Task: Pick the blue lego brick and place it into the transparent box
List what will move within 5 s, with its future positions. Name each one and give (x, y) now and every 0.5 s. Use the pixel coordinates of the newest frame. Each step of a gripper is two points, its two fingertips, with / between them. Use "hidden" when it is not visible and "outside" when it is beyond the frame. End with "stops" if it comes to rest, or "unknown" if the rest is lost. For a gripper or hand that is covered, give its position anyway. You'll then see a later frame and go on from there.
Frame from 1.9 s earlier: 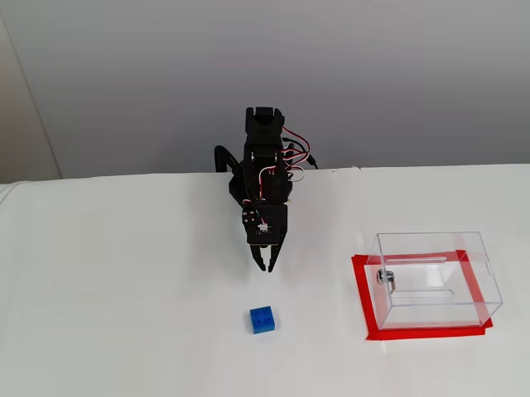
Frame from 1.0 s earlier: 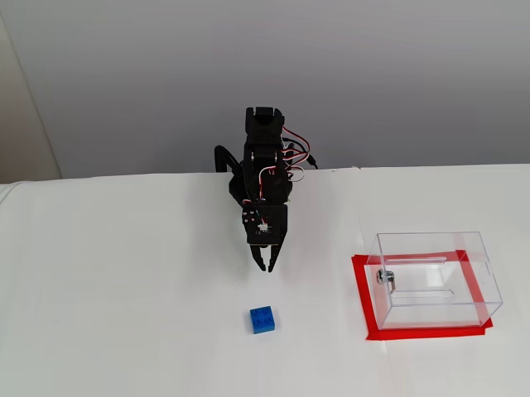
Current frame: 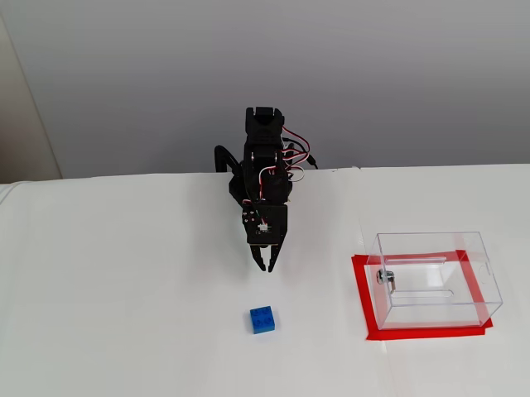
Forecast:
black robot gripper: (264, 270)/(270, 271) (264, 270)/(270, 271) (264, 270)/(270, 271) (264, 270)/(270, 271) (264, 270)/(270, 271) (264, 270)/(270, 271) (264, 266)/(270, 267) (265, 256)/(271, 258) (266, 231)/(273, 232) (268, 226)/(275, 227) (247, 240)/(267, 244)

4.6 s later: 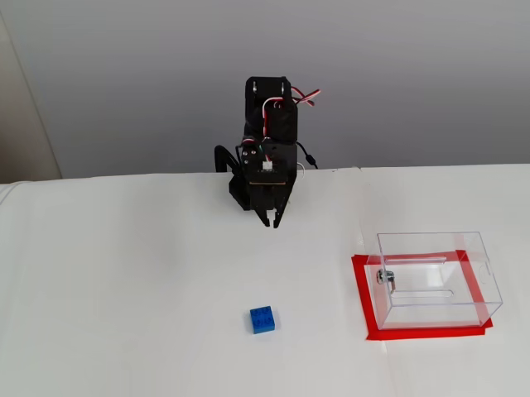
blue lego brick: (263, 320) (263, 320) (263, 320) (263, 320) (263, 320) (263, 320) (262, 320) (261, 321) (264, 320) (268, 321) (282, 314)
black robot gripper: (268, 227)/(275, 227) (241, 244)/(265, 248) (214, 261)/(254, 269) (216, 286)/(261, 289) (221, 301)/(268, 301) (228, 309)/(275, 307) (231, 316)/(278, 313) (237, 321)/(276, 318) (249, 324)/(276, 320) (253, 325)/(281, 321) (265, 319)/(296, 314)

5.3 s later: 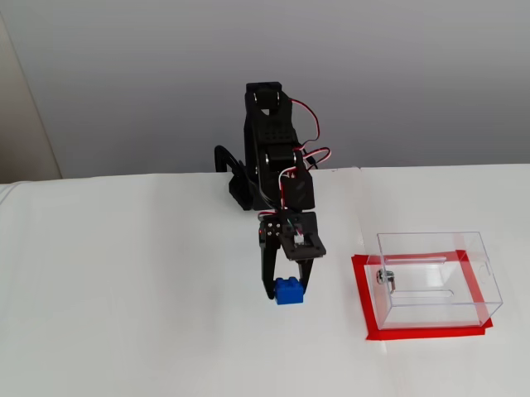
blue lego brick: (289, 291) (303, 227) (375, 226) (448, 246) (453, 246) (422, 294) (412, 287) (408, 284) stops
black robot gripper: (272, 298)/(303, 292) (285, 237)/(319, 231) (361, 240)/(386, 222) (437, 261)/(453, 240) (443, 261)/(458, 240) (436, 270)/(458, 241) (436, 270)/(458, 241) (442, 261)/(457, 244) (440, 250)/(445, 246) (390, 249)/(395, 246) (340, 247)/(346, 246)

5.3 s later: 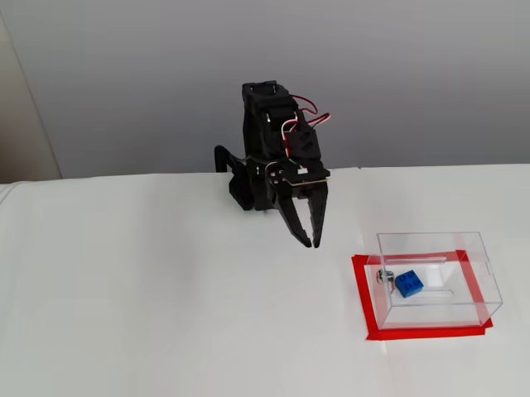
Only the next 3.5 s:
black robot gripper: (310, 246)/(316, 246) (290, 248)/(297, 248) (274, 252)/(281, 252) (272, 264)/(278, 265) (269, 271)/(275, 272) (266, 271)/(271, 271) stops

